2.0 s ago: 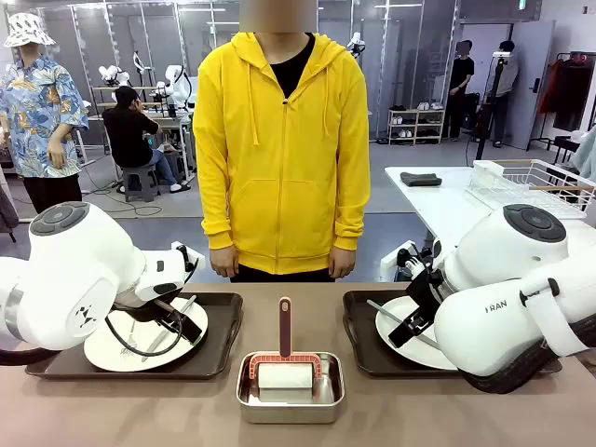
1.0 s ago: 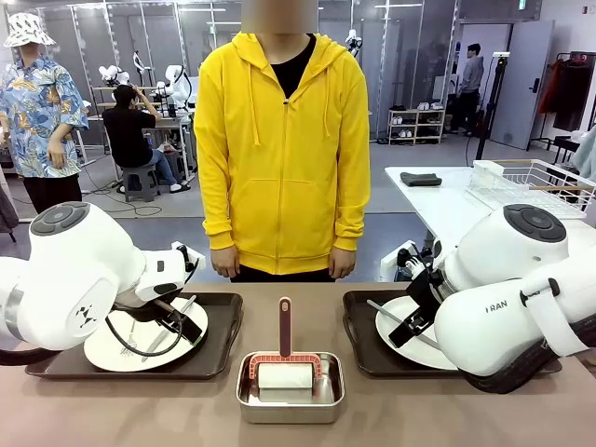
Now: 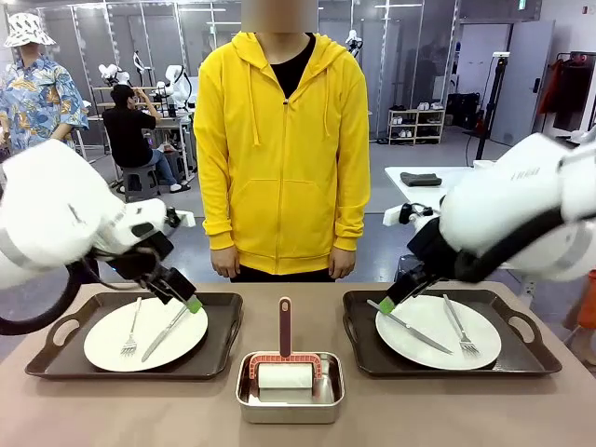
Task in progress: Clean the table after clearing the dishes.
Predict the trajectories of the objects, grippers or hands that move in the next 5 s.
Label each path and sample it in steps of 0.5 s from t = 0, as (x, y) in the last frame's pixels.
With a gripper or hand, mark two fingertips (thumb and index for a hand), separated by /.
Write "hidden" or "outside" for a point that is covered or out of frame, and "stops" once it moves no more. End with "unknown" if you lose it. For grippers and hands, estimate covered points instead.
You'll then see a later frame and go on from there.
dark brown tray: (451, 333) (451, 333) (451, 333) (451, 333) (451, 333) (451, 333) (451, 333) (451, 333) (451, 333) (450, 333) (448, 310)
white plate: (439, 332) (439, 332) (439, 332) (439, 332) (439, 332) (439, 332) (439, 332) (439, 332) (439, 332) (438, 332) (437, 309)
silver knife: (410, 327) (410, 327) (410, 327) (410, 327) (410, 327) (410, 327) (410, 327) (410, 327) (410, 327) (409, 326) (414, 306)
silver fork: (460, 326) (460, 326) (460, 326) (460, 326) (460, 326) (460, 326) (460, 326) (460, 326) (460, 326) (460, 326) (455, 303)
hand on the left: (237, 273)/(232, 277) (237, 273)/(232, 277) (237, 273)/(232, 277) (238, 273)/(232, 277) (238, 273)/(233, 277) (239, 273)/(234, 277) (243, 272)/(237, 277) (267, 275)/(262, 280) (310, 278)/(307, 287) (341, 295)/(336, 307) (361, 288)/(353, 299)
hand on the right: (331, 273)/(335, 278) (331, 273)/(335, 278) (331, 273)/(335, 278) (331, 273)/(335, 278) (331, 273)/(336, 278) (331, 273)/(336, 278) (334, 273)/(339, 278) (357, 273)/(361, 278) (421, 272)/(429, 278) (474, 281)/(489, 285) (467, 276)/(480, 276)
robot's left gripper: (195, 308)/(171, 298) (129, 272)/(133, 290) (34, 261)/(52, 292) outside outside stops
robot's right gripper: (411, 295)/(386, 308) (428, 297)/(420, 284) (489, 304)/(487, 278) (573, 300)/(576, 268) outside stops

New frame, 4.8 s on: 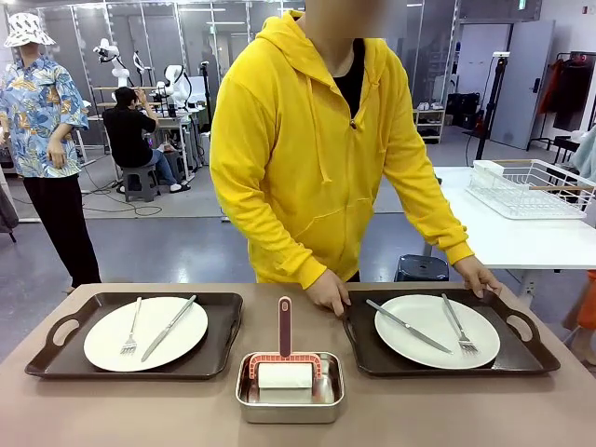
dark brown tray: (450, 332) (445, 277) (440, 222) (445, 206) (450, 202) stops
white plate: (437, 332) (438, 276) (438, 220) (443, 205) (447, 201) stops
silver knife: (409, 326) (423, 276) (437, 225) (442, 209) (445, 203) hidden (446, 202) stops
silver fork: (459, 325) (449, 270) (440, 214) (440, 200) (442, 196) (442, 196) (442, 196) (442, 196) (442, 196) hidden hidden
hand on the left: (349, 303)/(341, 314) (378, 267)/(371, 276) (407, 231)/(401, 238) (431, 219)/(426, 226) (447, 215)/(441, 222) (412, 223)/(407, 232) (374, 234)/(369, 243) outside (435, 193)/(429, 201) outside outside
hand on the right: (480, 295)/(496, 293) (447, 248)/(455, 250) (415, 200)/(414, 206) outside outside outside outside (430, 183)/(440, 181) outside outside outside
robot's right gripper: outside outside outside (582, 286)/(581, 255) (484, 258)/(467, 241) (413, 272)/(393, 276) (367, 288)/(353, 301) (369, 288)/(354, 300) (359, 287)/(346, 302) (322, 292)/(317, 312) (302, 295)/(301, 314)

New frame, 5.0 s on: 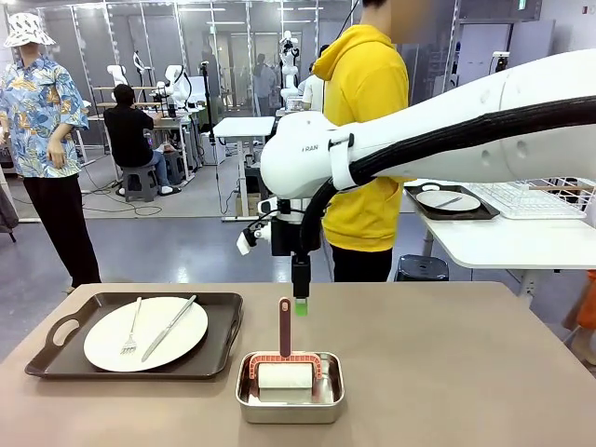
pink lint roller: (285, 354) (285, 354) (285, 354) (285, 354) (285, 346) (284, 337) (287, 324) (303, 294) (301, 290) (303, 278) (335, 261)
hand on the left: outside outside outside outside outside outside outside (446, 200)/(441, 207) (442, 172)/(441, 181) (432, 157)/(432, 166) outside
robot's right gripper: (302, 295)/(301, 314) (291, 311)/(290, 330) (288, 317)/(287, 336) (289, 327)/(289, 338) (287, 334)/(287, 334) (287, 331)/(287, 334) (286, 298)/(285, 304) (312, 264)/(308, 268) (309, 266)/(305, 271) (314, 258)/(308, 261) (352, 241)/(344, 240)

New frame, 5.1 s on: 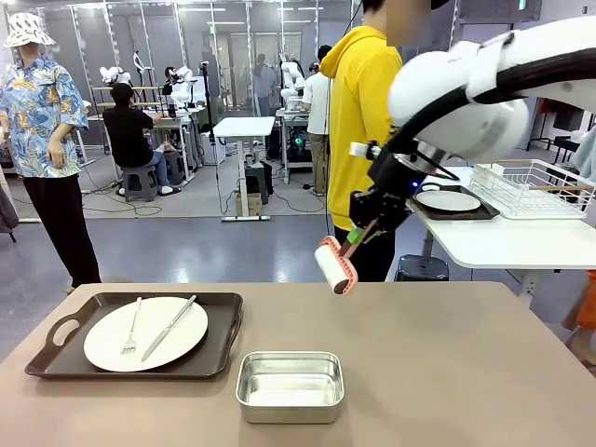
pink lint roller: (343, 258) (365, 282) (374, 293) (373, 299) (369, 310) (365, 322) (365, 329) (375, 330) (397, 331) (426, 331) (452, 331)
white plate: (448, 200) (448, 200) (448, 200) (448, 200) (448, 200) hidden hidden hidden (440, 167) (457, 169) (447, 165)
dark gray cloth: hidden hidden hidden hidden (416, 157) (415, 156) hidden (424, 155) (438, 156) (447, 165) (451, 157)
hand on the left: outside outside outside outside (495, 125)/(500, 131) (495, 129)/(500, 136) outside outside (435, 158)/(432, 170) (453, 164)/(446, 173) (446, 160)/(440, 169)
hand on the right: outside outside outside outside (412, 157)/(420, 154) outside outside outside (428, 155)/(437, 152) outside (446, 156)/(456, 152)
robot's right gripper: (361, 243)/(353, 241) (386, 278)/(378, 273) (394, 288)/(385, 283) (393, 287)/(385, 281) (387, 301)/(379, 296) (380, 313)/(372, 307) (383, 318)/(375, 313) (395, 320)/(387, 314) (418, 321)/(411, 315) (449, 321)/(441, 316) (475, 319)/(466, 315)

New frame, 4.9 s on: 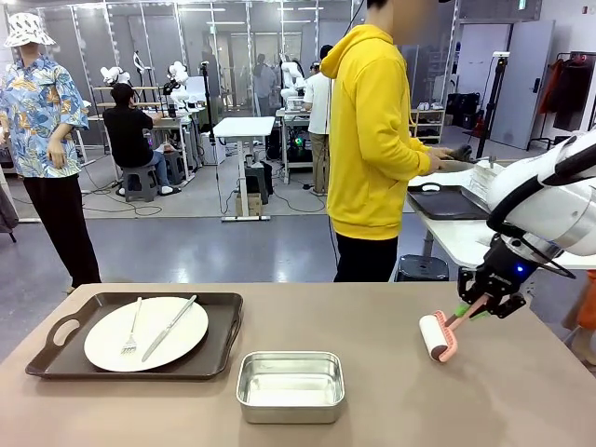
pink lint roller: (447, 331) (474, 332) (500, 333) (513, 335) (518, 335) (518, 320) (518, 316) (518, 316) (518, 316) (518, 316) (459, 312)
white plate: (447, 166) (448, 162) (449, 157) (506, 142) hidden hidden hidden hidden hidden hidden hidden
dark gray cloth: (453, 156) (445, 160) (437, 164) (421, 159) (409, 162) (405, 164) (409, 163) (418, 164) (419, 171) (418, 178) hidden
hand on the left: (445, 161)/(440, 170) (450, 156)/(444, 166) (454, 152)/(449, 161) (512, 130)/(508, 141) (554, 126)/(553, 137) outside (518, 165)/(514, 175) (425, 213)/(418, 221) (402, 222)/(395, 230) (403, 219)/(396, 227) (364, 230)/(357, 238)
hand on the right: (446, 156)/(456, 152) outside outside outside outside outside outside (408, 162)/(413, 169) outside outside outside
robot's right gripper: (470, 320)/(461, 315) (498, 317)/(487, 313) (519, 316)/(508, 313) (529, 317)/(517, 314) (531, 319)/(518, 317) (530, 302)/(517, 300) (530, 298)/(517, 296) (530, 299)/(517, 297) (530, 299)/(517, 297) (530, 299)/(517, 297) (498, 274)/(486, 275)

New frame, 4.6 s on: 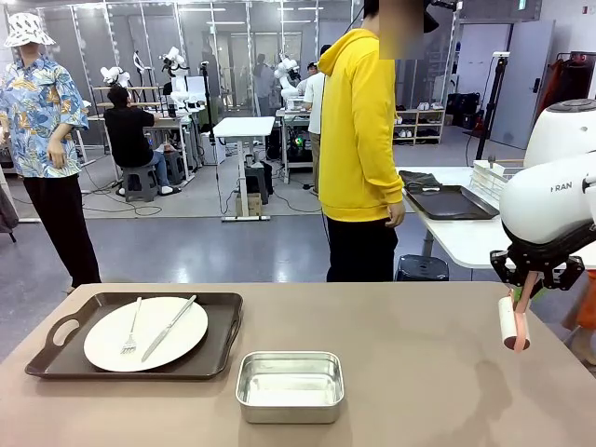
pink lint roller: (518, 316) (445, 311) (372, 306) (323, 305) (310, 310) (298, 316) (288, 333) (289, 348) (291, 353) stops
hand on the left: (403, 218)/(396, 226) (354, 233)/(347, 241) (304, 249)/(299, 256) (272, 259)/(268, 266) (265, 263)/(261, 270) (258, 266)/(255, 275) (225, 267)/(223, 276) (202, 279)/(196, 288) (210, 277)/(204, 284) (226, 276)/(221, 283) (233, 276)/(227, 283)
hand on the right: outside outside outside outside outside (363, 269)/(364, 276) (338, 275)/(342, 281) (315, 277)/(317, 282) (318, 277)/(322, 283) (340, 272)/(343, 277) (344, 271)/(347, 277)
robot's right gripper: (530, 299)/(517, 297) (483, 265)/(472, 268) (386, 258)/(378, 265) (321, 286)/(316, 295) (330, 285)/(325, 293) (304, 293)/(301, 301) (290, 312)/(288, 320) (291, 328)/(289, 335) (292, 332)/(291, 340) stops

